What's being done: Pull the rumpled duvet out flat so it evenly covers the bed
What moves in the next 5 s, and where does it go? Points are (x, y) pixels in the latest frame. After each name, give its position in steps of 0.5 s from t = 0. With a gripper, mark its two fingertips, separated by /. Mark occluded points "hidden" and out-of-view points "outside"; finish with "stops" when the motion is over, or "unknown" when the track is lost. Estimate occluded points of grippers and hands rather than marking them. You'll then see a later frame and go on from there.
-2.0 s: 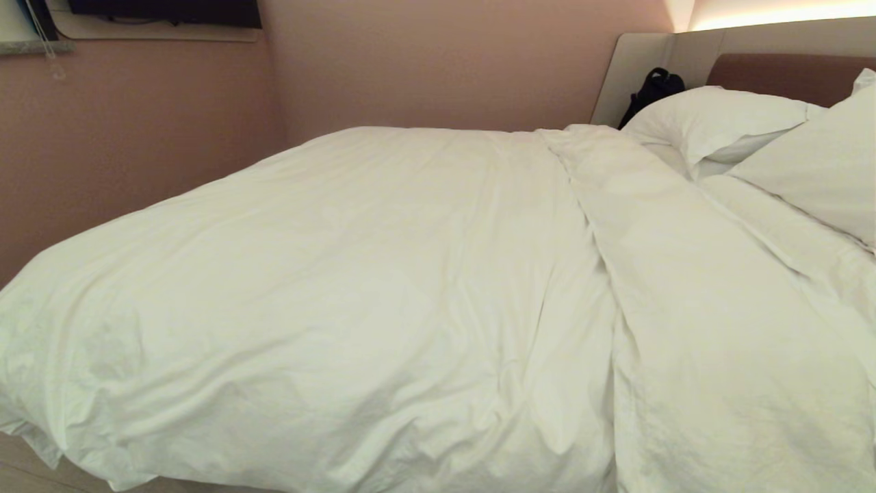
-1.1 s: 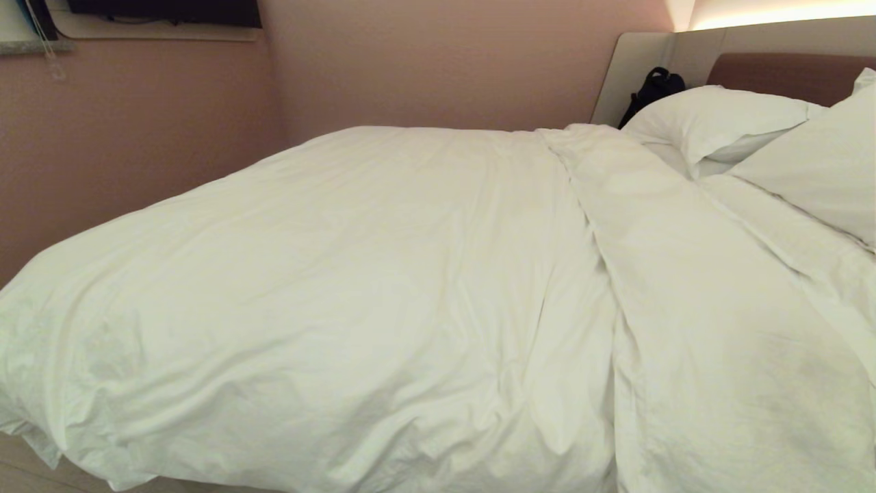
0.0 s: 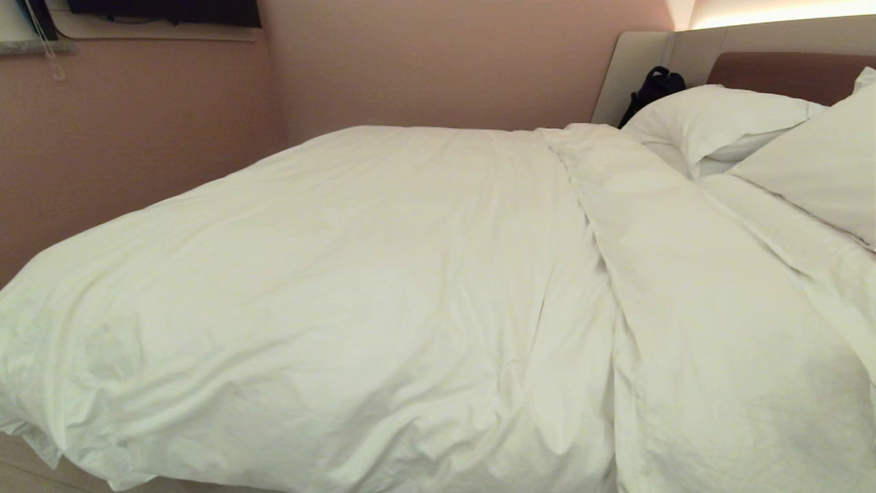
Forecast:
black robot gripper: outside outside outside outside outside outside outside outside outside (858, 346)/(866, 438) (836, 364)/(843, 447)

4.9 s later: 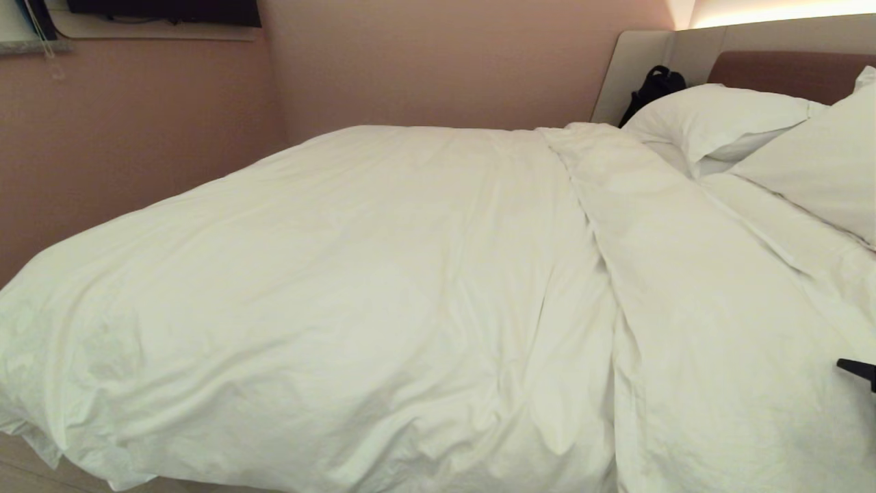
black robot gripper: (839, 363)/(846, 446) (816, 370)/(823, 448) (800, 374)/(807, 446) (789, 377)/(796, 442) (786, 381)/(790, 414) (789, 378)/(791, 391) (799, 368)/(800, 377) (813, 359)/(814, 367) (819, 354)/(821, 362) (836, 346)/(837, 354) (861, 336)/(862, 342)

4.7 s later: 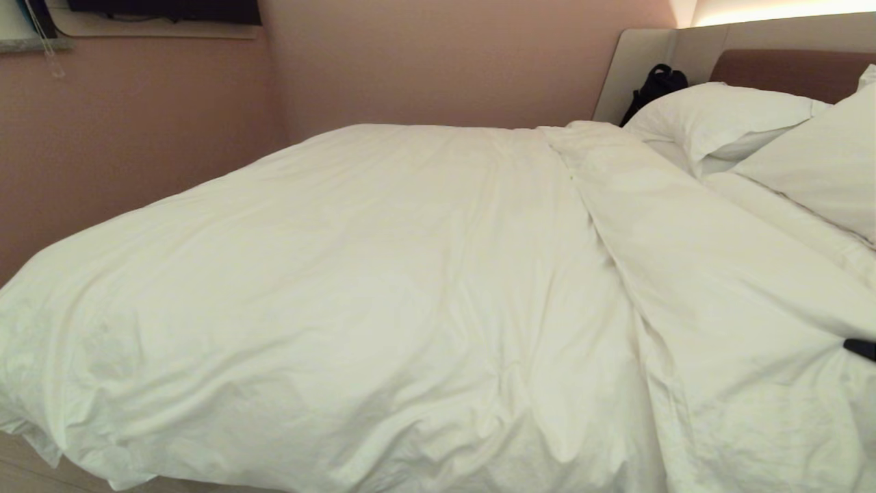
black robot gripper: (843, 342)/(845, 351) (861, 336)/(862, 342) outside outside outside outside outside outside outside outside outside

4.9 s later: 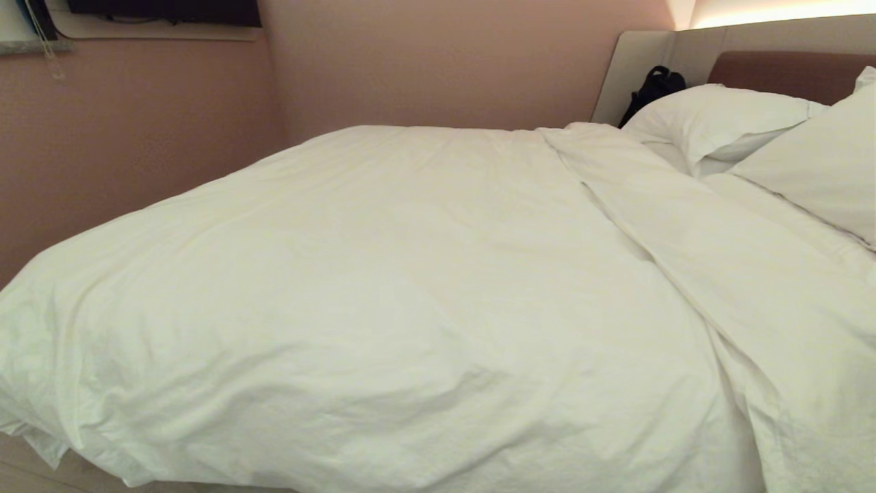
black robot gripper: outside outside outside (840, 389)/(845, 396) (813, 386)/(850, 378) (786, 387)/(842, 372) (762, 390)/(829, 370) (741, 393)/(811, 369) (722, 394)/(790, 368) (707, 394)/(772, 366) (710, 383)/(766, 361)

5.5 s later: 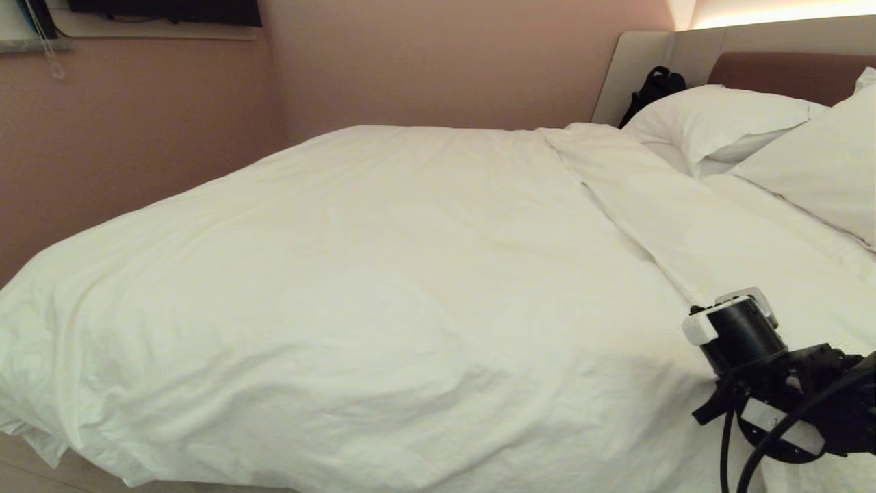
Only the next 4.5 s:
black robot gripper: (713, 373)/(760, 356) (730, 358)/(740, 355) (739, 348)/(746, 345) (770, 318)/(777, 315) (804, 297)/(814, 294) (792, 299)/(828, 292) (755, 306)/(831, 295) (728, 328)/(805, 313) (725, 361)/(802, 343) (724, 371)/(802, 352)

